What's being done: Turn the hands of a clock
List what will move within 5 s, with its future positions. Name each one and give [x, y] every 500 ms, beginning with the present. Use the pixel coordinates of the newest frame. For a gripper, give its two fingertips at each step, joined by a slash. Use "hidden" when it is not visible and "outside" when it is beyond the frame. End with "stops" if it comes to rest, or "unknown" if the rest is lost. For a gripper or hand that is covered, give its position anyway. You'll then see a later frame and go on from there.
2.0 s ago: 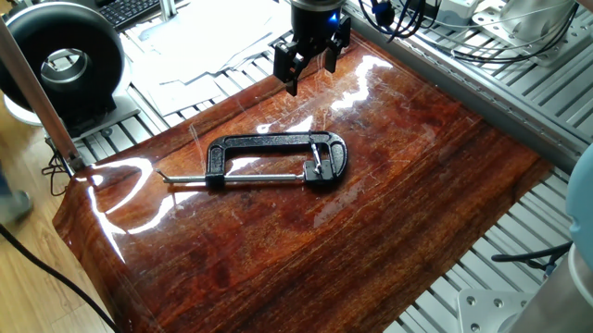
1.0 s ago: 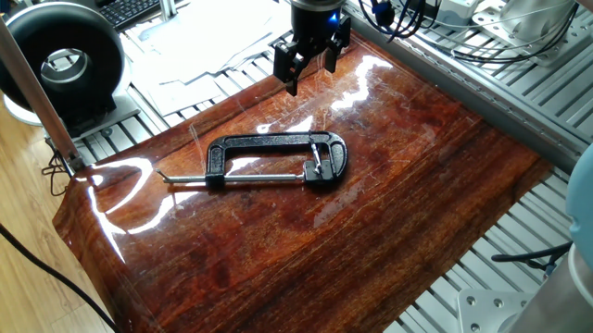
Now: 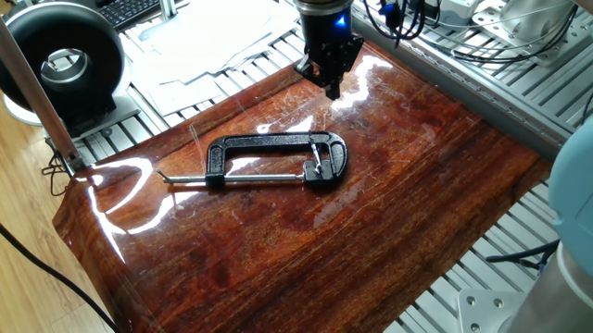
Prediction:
gripper: [335, 97]/[335, 96] [336, 98]/[336, 98] [334, 99]/[335, 99] [328, 96]/[328, 96] [317, 93]/[317, 93] [306, 97]/[306, 96] [302, 113]/[302, 113] [303, 128]/[304, 127] [301, 139]/[301, 139] [302, 142]/[302, 142] [305, 143]/[306, 143]

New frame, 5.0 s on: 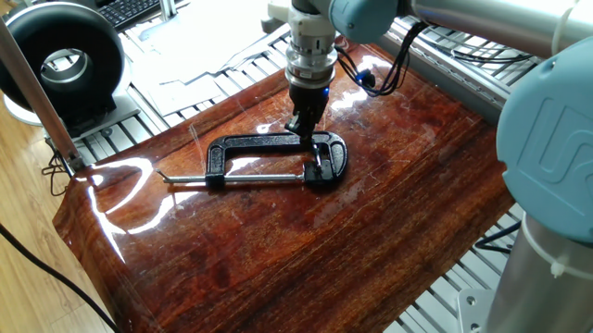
thin black clock hand: [315, 153] [316, 153] [319, 153] [321, 153] [322, 153] [323, 153] [323, 153] [324, 153] [325, 153] stops
gripper: [305, 143]/[306, 143] [309, 142]/[309, 142] [313, 141]/[313, 141] [317, 141]/[318, 141] [322, 141]/[322, 141] [317, 136]/[318, 136] [313, 137]/[313, 136] [315, 139]/[315, 139] [320, 141]/[320, 141] [326, 143]/[327, 142] [330, 145]/[330, 144]

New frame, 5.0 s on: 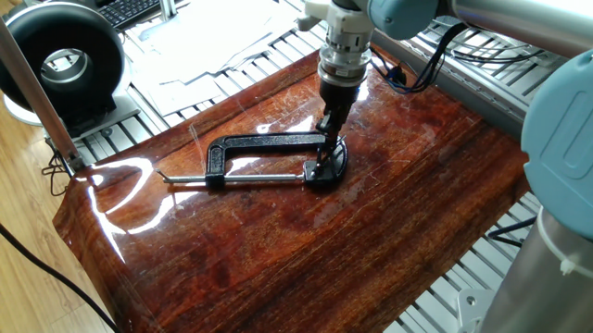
gripper: [330, 145]/[330, 144] [333, 147]/[333, 147] [337, 150]/[337, 149] [342, 151]/[342, 151] [344, 149]/[344, 149] [338, 143]/[339, 143] [335, 137]/[335, 136] [332, 133]/[333, 132] [334, 133]/[334, 133] [337, 136]/[337, 135] [343, 134]/[344, 134]

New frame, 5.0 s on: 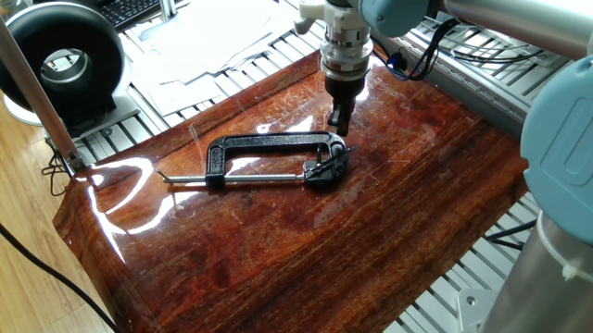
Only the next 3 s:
thin black clock hand: [334, 159] [334, 159] [334, 159] [335, 161] [339, 166] stops
gripper: [343, 134]/[344, 134] [345, 141]/[345, 140] [350, 145]/[351, 145] [353, 148]/[353, 147] [354, 161]/[354, 160] [355, 166]/[355, 166] [361, 139]/[361, 139]

